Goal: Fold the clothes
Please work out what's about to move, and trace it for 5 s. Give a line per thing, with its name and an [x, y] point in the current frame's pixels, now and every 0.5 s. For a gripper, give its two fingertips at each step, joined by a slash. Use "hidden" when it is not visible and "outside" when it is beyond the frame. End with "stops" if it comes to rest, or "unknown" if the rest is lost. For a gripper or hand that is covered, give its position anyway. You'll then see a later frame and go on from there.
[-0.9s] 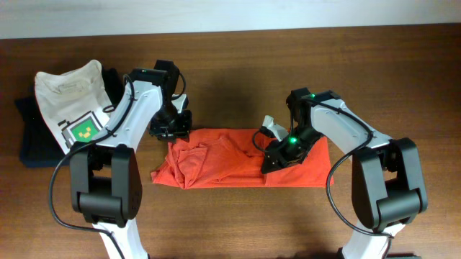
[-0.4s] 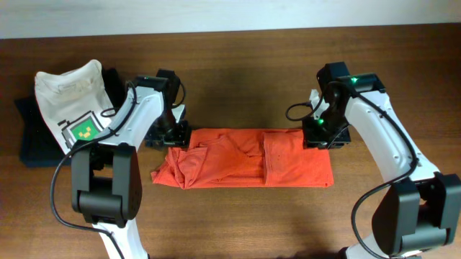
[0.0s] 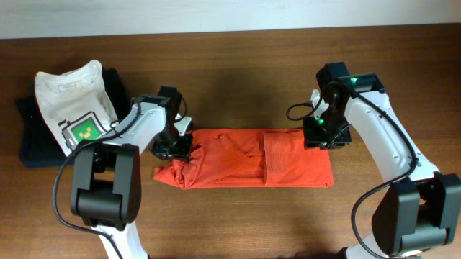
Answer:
red t-shirt with white print: [246, 159] [232, 152] [239, 152] [243, 153] [242, 152] [242, 152] [242, 153] [257, 154] [262, 155] [243, 144] [186, 114]
robot's left gripper: [178, 160]/[187, 161] [157, 128]/[158, 128] [252, 152]/[252, 153] [259, 152]/[270, 156] [186, 104]/[200, 103] [185, 105]/[201, 105] [209, 112]/[226, 115] [208, 148]/[212, 148] [228, 103]/[246, 110] [270, 145]/[274, 147] [205, 81]/[206, 81]
robot's right gripper: [306, 147]/[320, 147] [327, 140]/[346, 141] [329, 141]/[347, 142] [322, 141]/[344, 142] [233, 159]/[247, 151] [278, 171]/[289, 169] [264, 151]/[278, 150] [289, 147]/[296, 145] [322, 126]/[338, 125] [323, 130]/[339, 129] [329, 130]/[345, 130]

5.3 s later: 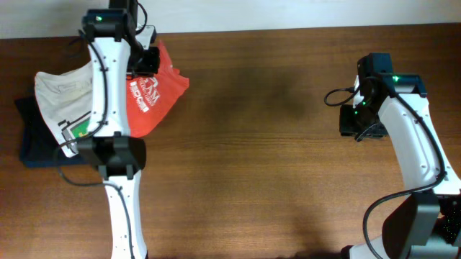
red t-shirt with white print: [148, 94] [95, 106] [76, 110] stops
robot's left gripper: [151, 76]/[153, 76] [90, 91]/[92, 90] [36, 107]/[60, 92] [84, 81]/[119, 73] [120, 136]/[157, 132] [113, 169]/[154, 168] [113, 169]/[154, 168] [113, 169]/[154, 168] [113, 169]/[154, 168] [113, 169]/[154, 168] [120, 168]/[160, 170]
robot's right gripper: [345, 132]/[361, 133] [346, 132]/[362, 134] [345, 133]/[362, 134] [317, 126]/[349, 130] [325, 130]/[362, 132] [339, 155]/[380, 157] [337, 163]/[381, 156] [319, 154]/[358, 147] [314, 161]/[352, 153] stops

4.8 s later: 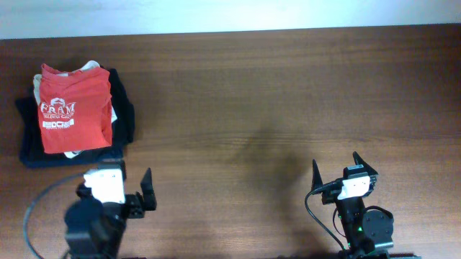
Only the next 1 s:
robot's left gripper: [106, 172]/[149, 171] [123, 164]/[162, 166] [123, 164]/[162, 166]

